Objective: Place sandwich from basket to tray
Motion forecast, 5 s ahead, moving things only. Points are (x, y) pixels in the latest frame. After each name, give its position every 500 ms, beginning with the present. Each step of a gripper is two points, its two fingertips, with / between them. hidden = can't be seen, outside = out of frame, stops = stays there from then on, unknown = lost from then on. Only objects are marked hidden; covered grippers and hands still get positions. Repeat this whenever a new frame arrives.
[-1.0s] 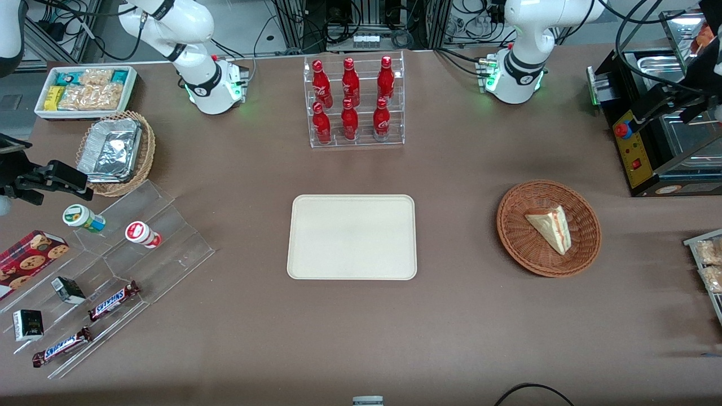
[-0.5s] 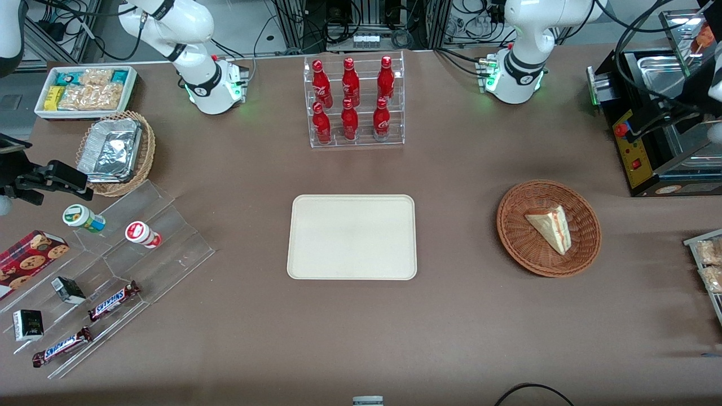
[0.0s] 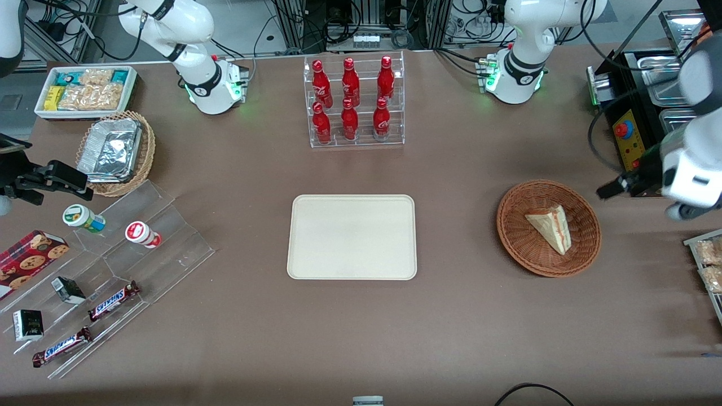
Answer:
triangular sandwich: (552, 227) (552, 227) (552, 227) (552, 227) (552, 227) (557, 229) (553, 218) (472, 213) (407, 229) (394, 235) (389, 239)
gripper: (602, 193)/(637, 177) (573, 223)/(598, 202) (555, 228)/(575, 208) (543, 229)/(563, 210) (543, 227)/(561, 210) (555, 221)/(560, 216) (548, 204)/(553, 201) (468, 194)/(473, 192) (403, 207)/(409, 206) (384, 227)/(389, 226) (383, 231)/(388, 231)

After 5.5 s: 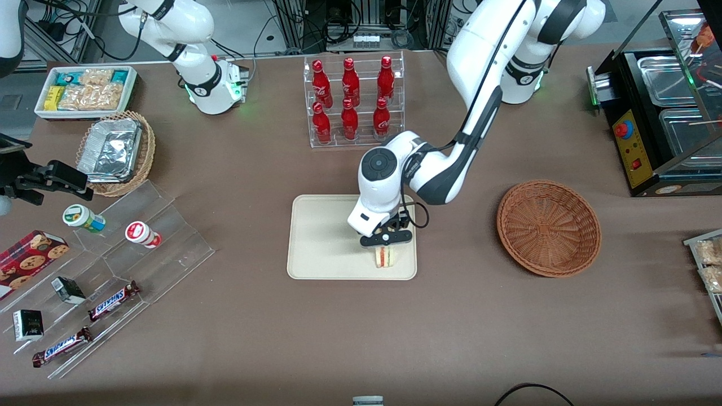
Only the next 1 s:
gripper: (371, 235)/(394, 232) (391, 209)/(428, 200) (468, 185)/(510, 170)

